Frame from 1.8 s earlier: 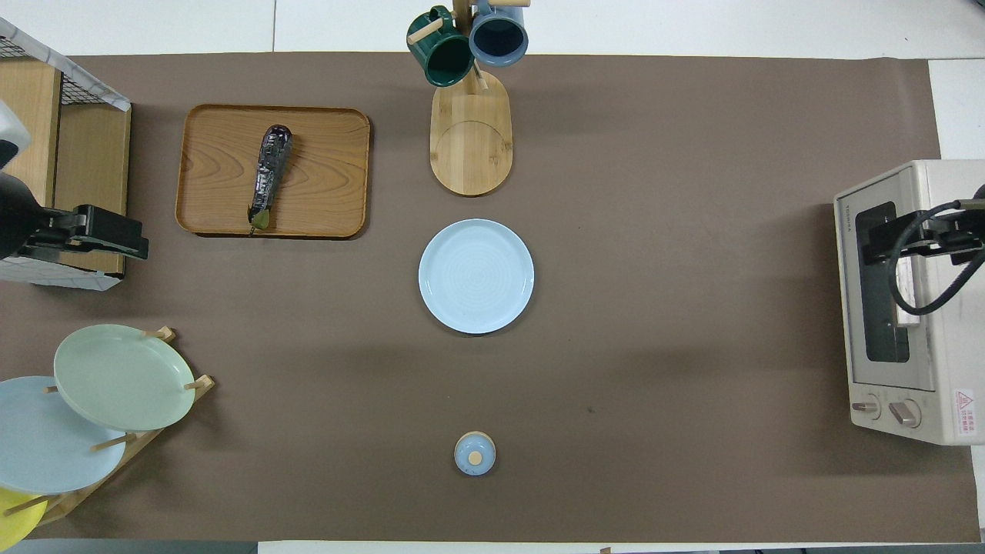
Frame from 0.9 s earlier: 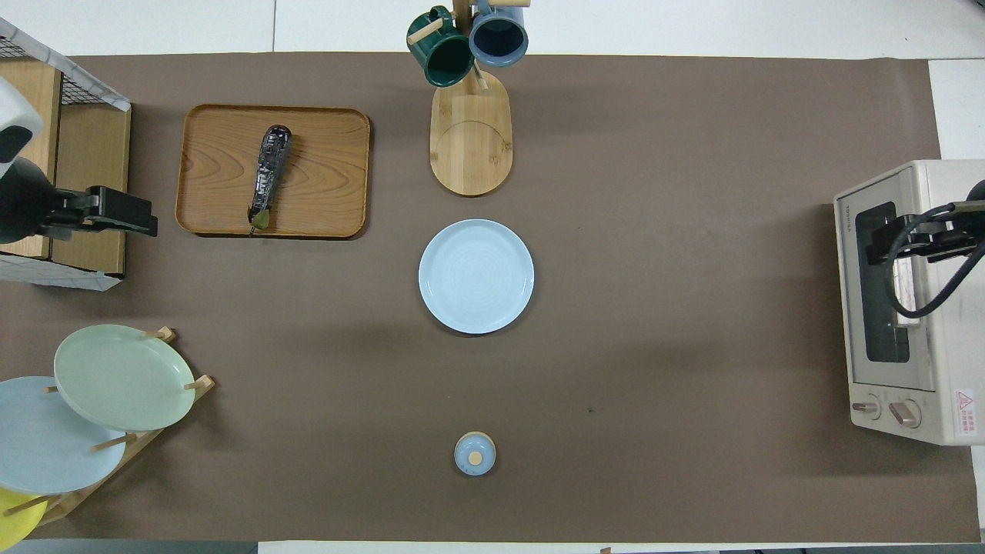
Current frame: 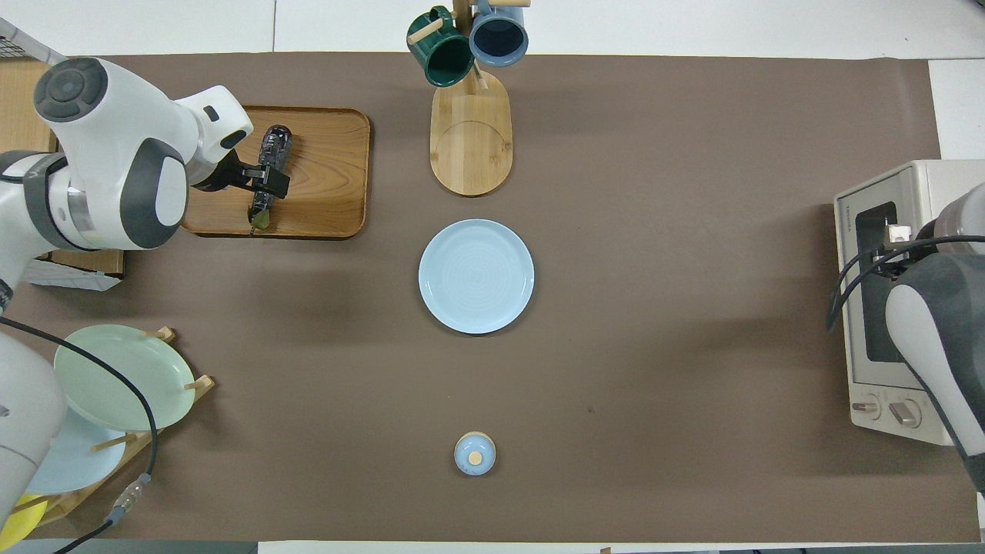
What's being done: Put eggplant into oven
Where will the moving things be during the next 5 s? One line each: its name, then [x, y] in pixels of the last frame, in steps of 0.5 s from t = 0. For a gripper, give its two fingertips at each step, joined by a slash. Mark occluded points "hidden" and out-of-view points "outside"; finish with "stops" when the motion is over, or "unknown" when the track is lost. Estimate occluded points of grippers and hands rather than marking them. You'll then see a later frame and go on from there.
dark purple eggplant: [269, 177] [269, 177] [268, 175] [265, 190] [326, 239] [404, 276] [438, 285] [468, 294] [469, 291] hidden [469, 291]
oven door with glass window: [883, 280] [883, 280] [848, 282] [815, 286] [799, 289] stops
robot's left gripper: [278, 189]/[225, 181] [285, 190]/[236, 177] [273, 188]/[255, 183] [255, 193]/[238, 190] [330, 255]/[311, 255] [467, 312]/[449, 312] [474, 301]/[458, 302] [475, 279]/[421, 284] [319, 228]/[258, 232] [213, 232]/[144, 235] [152, 260]/[68, 261]
robot's right gripper: [898, 272]/[898, 272] [909, 272]/[908, 272] [852, 272]/[852, 272] [770, 267]/[769, 267] [734, 268]/[733, 268] [694, 260]/[694, 260] [672, 255]/[671, 255] [657, 261]/[642, 260] [583, 256]/[562, 258] [448, 265]/[428, 268] [418, 284]/[398, 289]

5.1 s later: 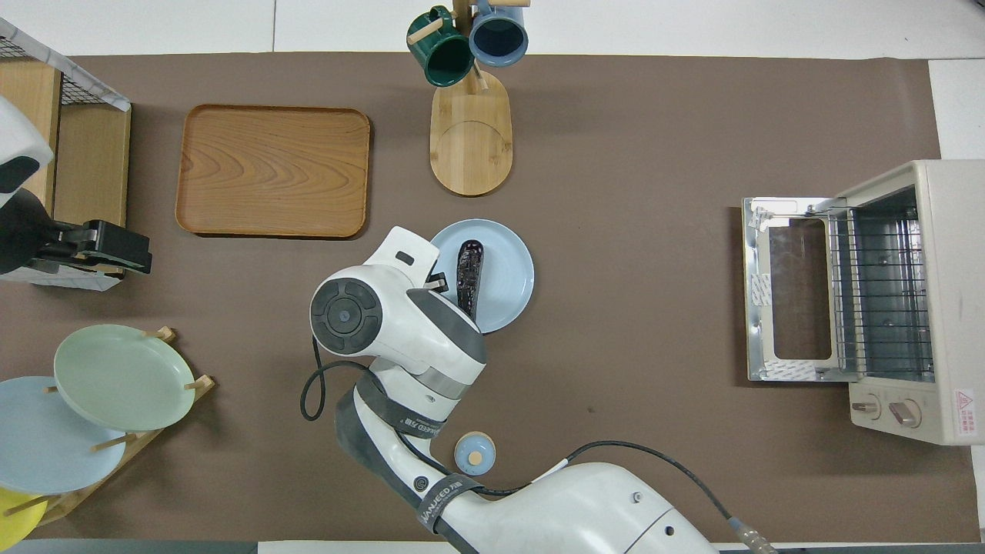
dark purple eggplant: [469, 291] [469, 291] [502, 280] [627, 251] [761, 246] hidden hidden hidden hidden hidden hidden
light blue plate: [476, 275] [476, 275] [507, 265] [628, 254] [764, 262] hidden [873, 268] [874, 272] [876, 276] hidden [891, 283]
robot's right gripper: [421, 285]/[401, 291] [432, 286]/[415, 291] [451, 282]/[449, 282] [576, 237]/[575, 237] [692, 262]/[690, 263] [794, 276]/[792, 277] [820, 279]/[818, 279] [824, 285]/[822, 285] [824, 296]/[819, 297] [817, 285]/[797, 289] [734, 268]/[734, 268]

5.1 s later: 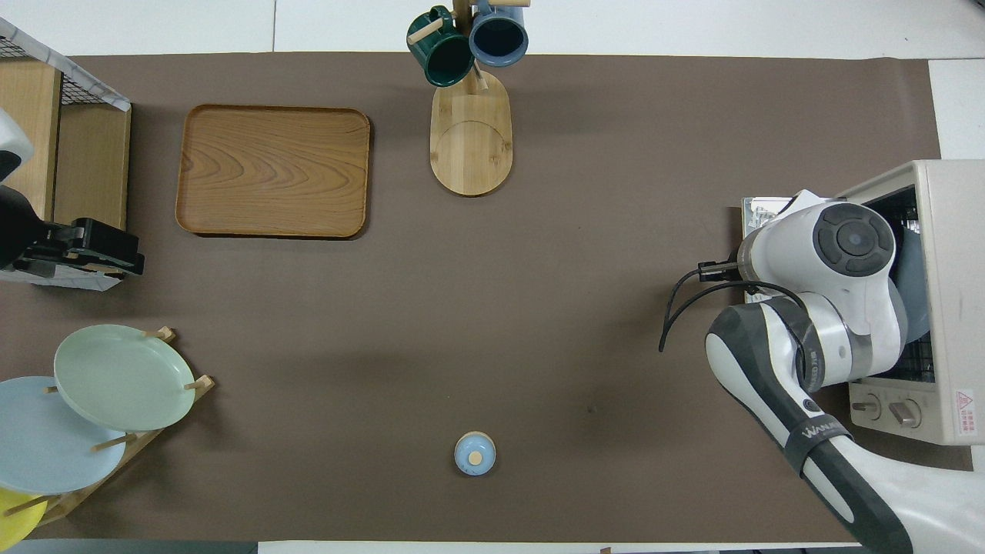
oven door with glass window: [797, 289] [797, 289] [797, 289] [805, 286] [845, 282] [877, 280] stops
robot's right gripper: [724, 272]/[724, 272] [725, 280]/[724, 280] [736, 279]/[736, 279] [743, 272]/[743, 272] [793, 250]/[792, 250] [893, 237]/[892, 237] [892, 242]/[891, 242] [912, 263]/[897, 266] [927, 272]/[869, 279] [944, 268]/[862, 275] [943, 263]/[861, 271]

